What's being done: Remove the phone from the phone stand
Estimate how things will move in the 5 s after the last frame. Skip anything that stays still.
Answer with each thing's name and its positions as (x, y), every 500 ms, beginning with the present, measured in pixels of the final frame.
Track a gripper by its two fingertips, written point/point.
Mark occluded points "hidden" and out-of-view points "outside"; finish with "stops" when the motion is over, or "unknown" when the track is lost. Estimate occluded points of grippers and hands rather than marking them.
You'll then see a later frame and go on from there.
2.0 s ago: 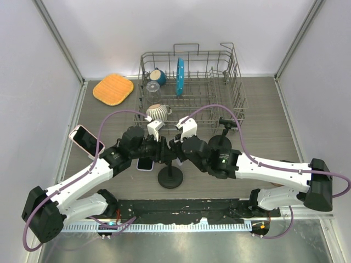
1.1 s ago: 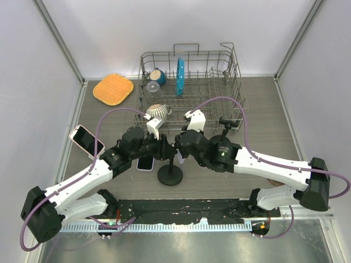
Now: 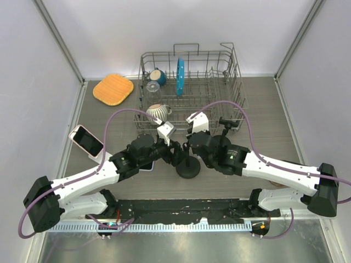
lavender-cased phone: (197, 146) (197, 147) (195, 146) (195, 146) (196, 147) (200, 144) (214, 134) (226, 131) (231, 132) (231, 132) (211, 132)
black round-base phone stand: (189, 158) (188, 158) (185, 157) (185, 157) (185, 158) (187, 160) (191, 158) (197, 149) (208, 141) stops
black round-base phone stand: (223, 137) (223, 137) (223, 137) (223, 137) (223, 137) (223, 137) (223, 137) (224, 137) (232, 135) stops
robot's left gripper: (178, 144)/(188, 153) (185, 144)/(193, 152) (189, 147)/(193, 151) (188, 147)/(192, 151) (187, 147)/(192, 151) (191, 152)/(195, 156) (193, 155)/(197, 159) (201, 136)/(206, 140) (216, 130)/(219, 135) (207, 129)/(218, 140) (181, 130)/(196, 146)
robot's right gripper: (192, 137)/(195, 136) (191, 138)/(194, 137) (191, 140)/(193, 139) (193, 143)/(196, 142) (196, 139)/(199, 139) (198, 135)/(200, 135) (208, 128)/(211, 127) (228, 125)/(231, 125) (233, 126)/(236, 126) (235, 126)/(238, 126) (211, 125)/(214, 125)

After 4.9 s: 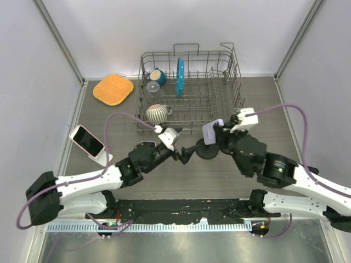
lavender-cased phone: (213, 131) (192, 138) (187, 141) (185, 142) (181, 151) (170, 160) (166, 160) (166, 158) (163, 159) stops
robot's left gripper: (182, 128)/(197, 144) (178, 138)/(194, 155) (180, 143)/(195, 155) (186, 148)/(186, 148) (181, 152)/(181, 153) (167, 160)/(168, 160) (163, 156)/(163, 156) (162, 153)/(162, 153) (155, 155)/(164, 154) (149, 150)/(164, 149) (108, 133)/(127, 132)
robot's right gripper: (215, 125)/(217, 125) (194, 131)/(196, 131) (190, 134)/(193, 134) (189, 134)/(191, 135) (183, 130)/(199, 132) (191, 128)/(209, 128) (193, 132)/(211, 131) (195, 134)/(213, 133) (194, 135)/(212, 133) (181, 143)/(199, 136) (165, 162)/(179, 150)

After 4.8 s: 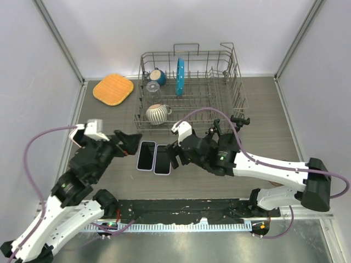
robot's left gripper: (123, 134)/(141, 133) (91, 141)/(111, 139) (86, 144)/(107, 140) stops
robot's right gripper: (169, 157)/(184, 146) (165, 174)/(178, 162) (164, 177)/(176, 165) (161, 173)/(173, 162) (164, 170)/(175, 159) (176, 151)/(188, 142) (177, 154)/(188, 145) (172, 155)/(183, 145) (173, 154)/(183, 144) (174, 151)/(184, 142) (171, 152)/(181, 142)

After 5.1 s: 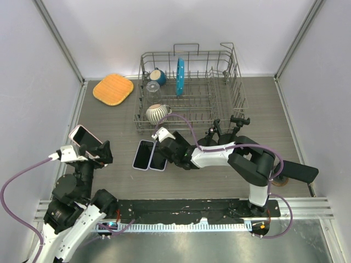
pink-cased phone: (87, 141) (87, 141) (87, 141) (87, 141) (87, 141) (87, 141) (87, 141) (87, 141) (86, 141) (90, 137) (121, 137)
robot's left gripper: (86, 144)/(107, 140) (91, 142)/(113, 138) (92, 138)/(114, 132) (70, 140)/(89, 127) (64, 140)/(79, 124) (68, 139)/(83, 124) (71, 142)/(85, 128) (73, 144)/(86, 130) (73, 144)/(84, 131) (74, 139)/(87, 128) (106, 127)/(123, 121)
robot's right gripper: (171, 152)/(181, 142) (171, 147)/(185, 136) (178, 155)/(193, 142) (182, 151)/(197, 141) (183, 150)/(198, 140) (182, 151)/(197, 141) (182, 151)/(196, 141) (182, 152)/(196, 141) (182, 153)/(196, 142) (182, 153)/(196, 142) (187, 146)/(204, 138)

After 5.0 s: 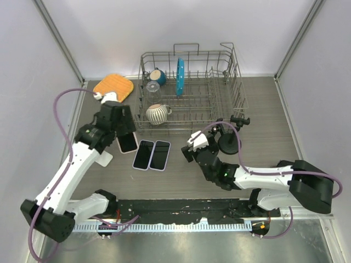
pink-cased phone: (126, 137) (165, 156) (173, 157) stops
black round-base phone stand: (210, 139) (218, 149) stops
robot's left gripper: (115, 128)/(132, 124) (158, 145)/(174, 147) (168, 150)/(183, 152) (171, 149)/(186, 152) (171, 149)/(186, 152) (172, 148)/(188, 152) (169, 147)/(187, 150) (142, 122)/(163, 123) (108, 123)/(131, 122) (106, 127)/(129, 126) (104, 127)/(127, 127)
robot's right gripper: (189, 145)/(206, 137) (199, 140)/(217, 135) (199, 140)/(217, 136) (198, 141)/(216, 136) (198, 141)/(216, 137) (198, 141)/(216, 137) (195, 143)/(213, 137) (181, 147)/(197, 138) (186, 158)/(201, 149) (189, 161)/(203, 153) (185, 161)/(199, 153)

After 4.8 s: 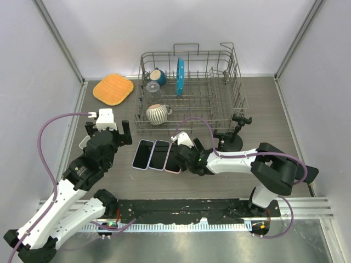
black round-base phone stand: (218, 149) (218, 149) (224, 152) (231, 155) (233, 155) (235, 154) stops
black round-base phone stand: (234, 135) (234, 135) (236, 134) (240, 133) (244, 131) stops
robot's left gripper: (104, 128)/(127, 127) (105, 127)/(128, 127) (105, 128)/(128, 127) (104, 127)/(127, 127) (104, 128)/(127, 127) (103, 128)/(126, 127) (101, 129)/(124, 127) (98, 130)/(121, 128) (97, 132)/(120, 131) stops
robot's right gripper: (185, 161)/(199, 152) (186, 164)/(200, 156) (191, 161)/(206, 158) (210, 148)/(224, 150) (219, 145)/(232, 149) (203, 143)/(216, 142) (189, 131)/(203, 127) (245, 107)/(267, 114) (294, 133)/(310, 151) (314, 151)/(325, 171) (310, 158)/(319, 178)

